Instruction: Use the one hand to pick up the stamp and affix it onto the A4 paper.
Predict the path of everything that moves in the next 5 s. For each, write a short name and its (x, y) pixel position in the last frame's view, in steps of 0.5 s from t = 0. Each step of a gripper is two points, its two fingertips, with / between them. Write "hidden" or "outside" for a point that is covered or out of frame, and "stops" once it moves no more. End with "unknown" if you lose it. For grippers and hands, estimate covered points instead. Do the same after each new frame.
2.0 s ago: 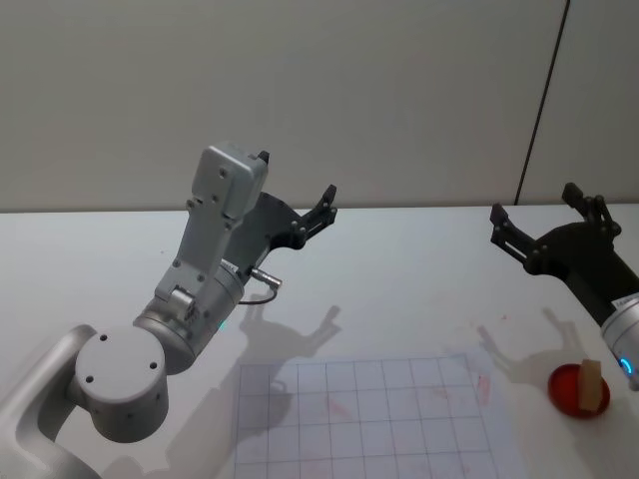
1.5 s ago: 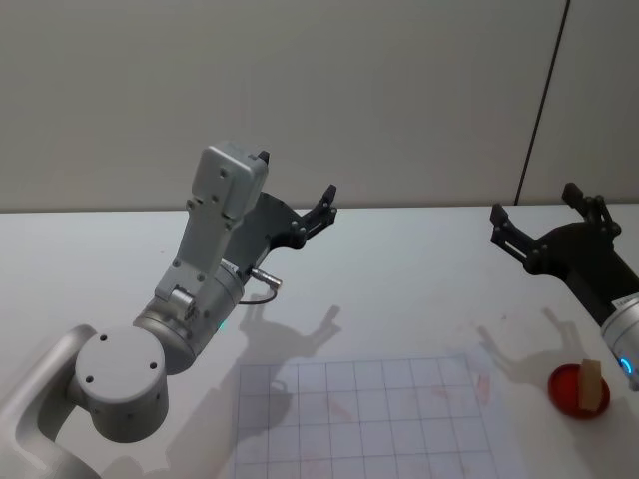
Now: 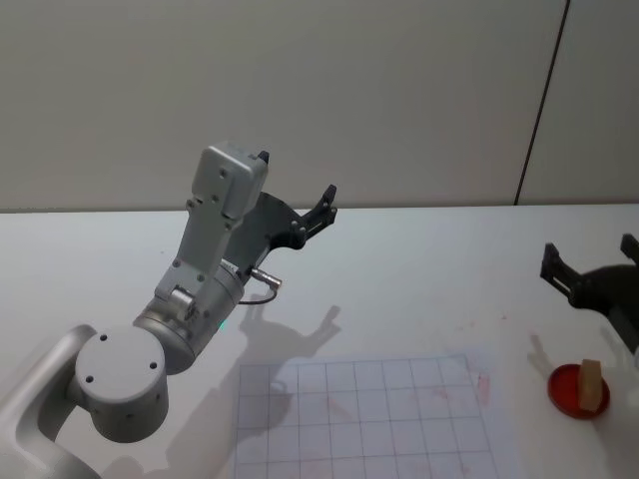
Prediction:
wooden stamp: (590, 386) (590, 386) (590, 386) (590, 386) (597, 385) (601, 385) (600, 386) (592, 371) (571, 330) (522, 317) (476, 349)
robot's right gripper: (547, 251)/(619, 241) (558, 309)/(631, 303) (549, 354)/(621, 351) (551, 381)/(611, 381) (581, 389)/(609, 390) (594, 384)/(611, 385) (590, 395)/(607, 396) (581, 391)/(598, 391) (569, 332)/(587, 331) (518, 319)/(534, 316) (461, 360)/(475, 355)

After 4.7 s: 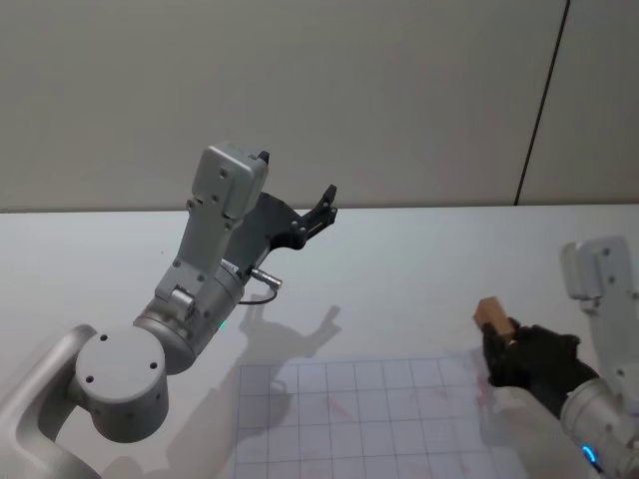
wooden stamp: (495, 322) (463, 366) (454, 382) (452, 386) (452, 373) (455, 333) (482, 295) (538, 325) (566, 352) (569, 366) (572, 375)
robot's right gripper: (491, 331)/(506, 327) (453, 376)/(467, 371) (450, 397)/(463, 392) (448, 406)/(461, 400) (447, 405)/(460, 400) (444, 345)/(458, 340) (467, 306)/(482, 301) (526, 337)/(541, 335) (559, 362)/(574, 360) (559, 379)/(574, 377) (555, 386)/(588, 382)

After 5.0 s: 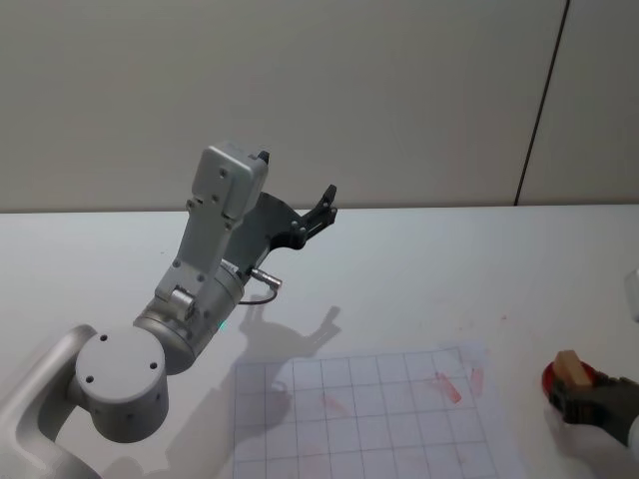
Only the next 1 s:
robot's right gripper: (555, 386)/(588, 382) (551, 361)/(618, 352) (558, 325)/(634, 310)

